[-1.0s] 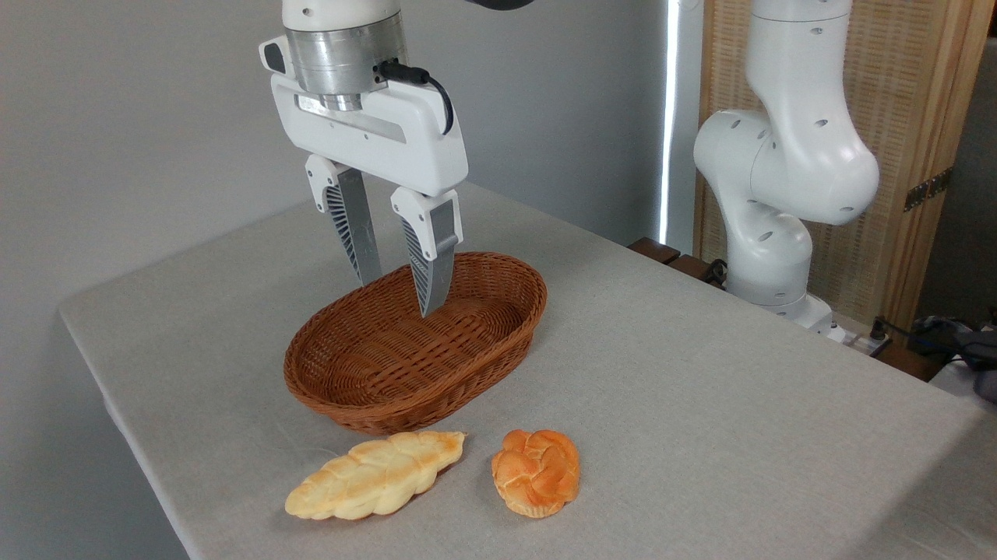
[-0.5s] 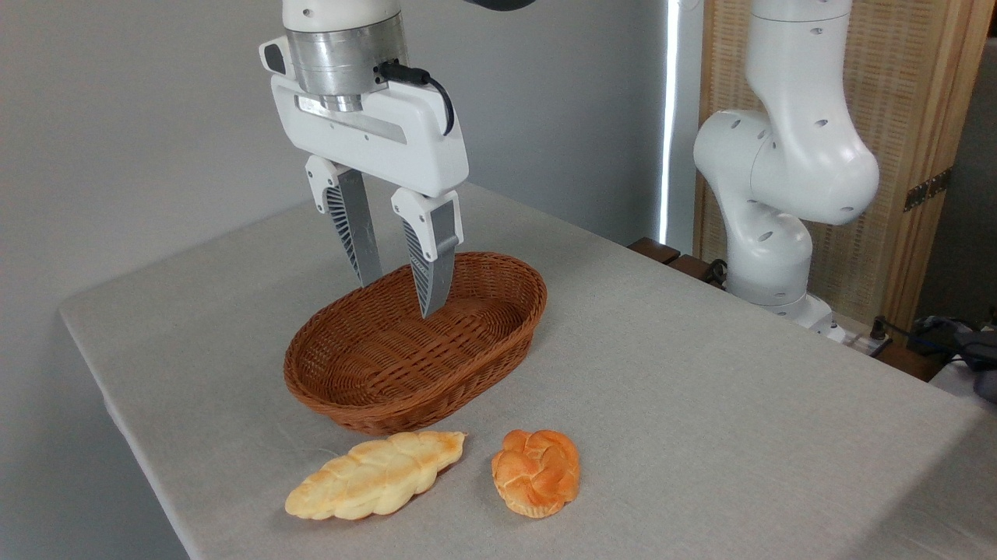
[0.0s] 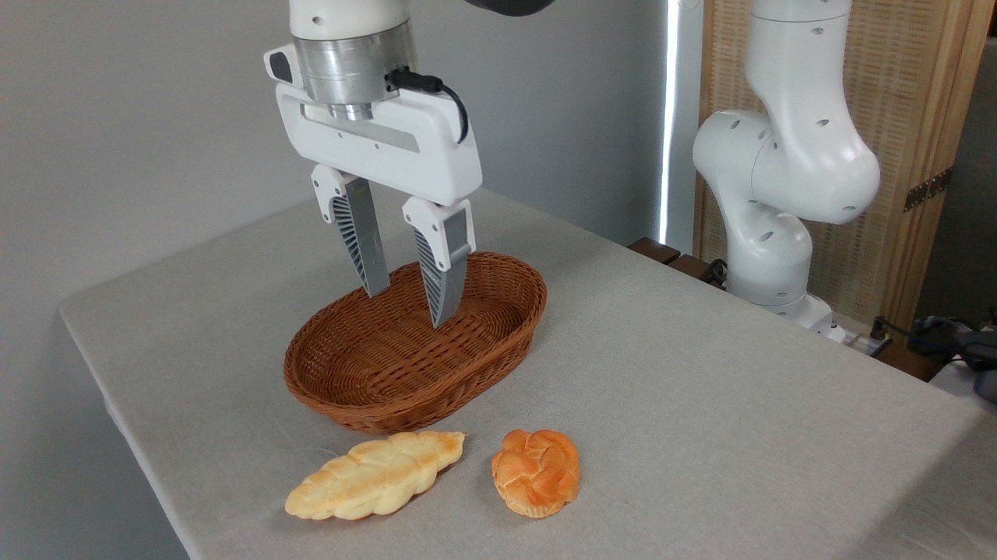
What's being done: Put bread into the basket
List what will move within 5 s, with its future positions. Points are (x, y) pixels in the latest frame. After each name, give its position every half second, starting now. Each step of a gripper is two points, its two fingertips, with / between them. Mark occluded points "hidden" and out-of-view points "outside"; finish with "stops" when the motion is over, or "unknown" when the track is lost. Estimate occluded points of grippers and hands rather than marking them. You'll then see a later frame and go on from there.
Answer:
round orange bread roll: (536, 473) (536, 473) (536, 473) (536, 473) (537, 473) (542, 471) (543, 471) (534, 455) (519, 427) (462, 360) (410, 343)
white gripper with grey fingers: (379, 296)/(444, 325) (424, 330)/(483, 368) (469, 364)/(522, 411) (506, 398)/(551, 453) (513, 431)/(549, 490) (528, 449)/(560, 507) (530, 456)/(562, 507) (525, 441)/(552, 482) (515, 412)/(536, 440) (455, 341)/(480, 366) (400, 324)/(428, 346)

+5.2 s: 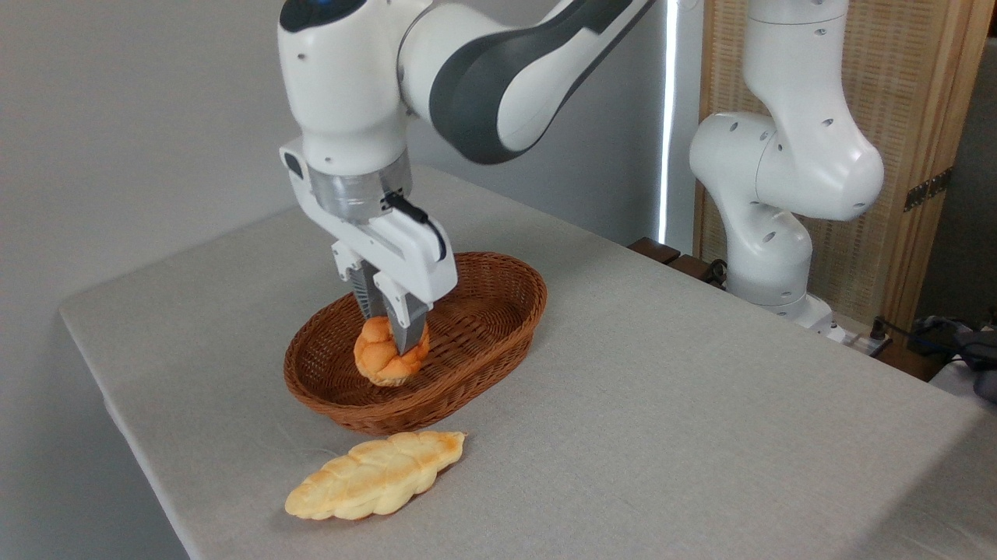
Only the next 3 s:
round orange bread roll: (391, 350) (383, 357) (380, 363) stops
white gripper with grey fingers: (382, 333)/(410, 353) (371, 342)/(404, 365) (360, 332)/(409, 364) (349, 300)/(400, 339) (373, 292)/(432, 327) (389, 286)/(452, 318) (385, 283)/(447, 316)

